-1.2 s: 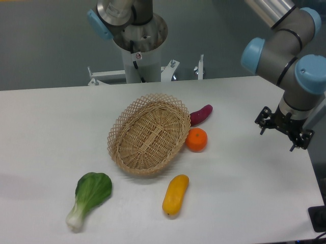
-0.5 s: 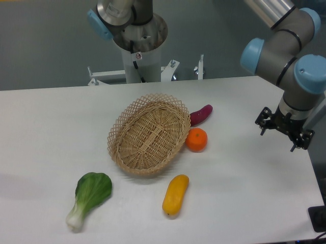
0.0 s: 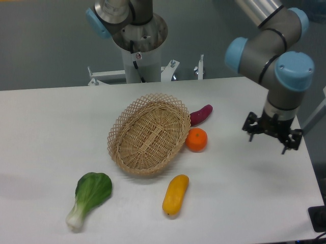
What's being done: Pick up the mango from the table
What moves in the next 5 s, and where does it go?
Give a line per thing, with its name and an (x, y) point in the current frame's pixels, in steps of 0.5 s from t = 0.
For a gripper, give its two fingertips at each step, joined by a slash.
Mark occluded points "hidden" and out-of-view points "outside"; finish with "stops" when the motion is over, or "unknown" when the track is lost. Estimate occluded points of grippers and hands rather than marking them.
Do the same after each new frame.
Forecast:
yellow mango: (176, 195) (176, 195) (176, 195) (176, 195) (176, 195) (176, 195) (176, 195) (174, 194) (174, 192) (190, 185) (214, 173)
gripper: (285, 150)/(255, 139) (246, 165)/(218, 152) (232, 172)/(205, 158) (215, 184)/(188, 171) (199, 196)/(173, 183) (189, 201)/(163, 190) (183, 204)/(157, 193) (180, 202)/(161, 194) (178, 200)/(166, 195) (195, 193)/(182, 187) (219, 176)/(207, 171)

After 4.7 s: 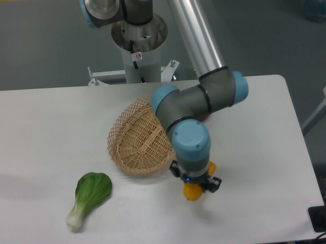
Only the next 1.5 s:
yellow mango: (199, 181) (226, 167) (251, 157) (264, 154)
gripper: (203, 188)/(191, 183) (233, 168)/(220, 163) (257, 163)/(244, 157) (269, 159)/(256, 153)

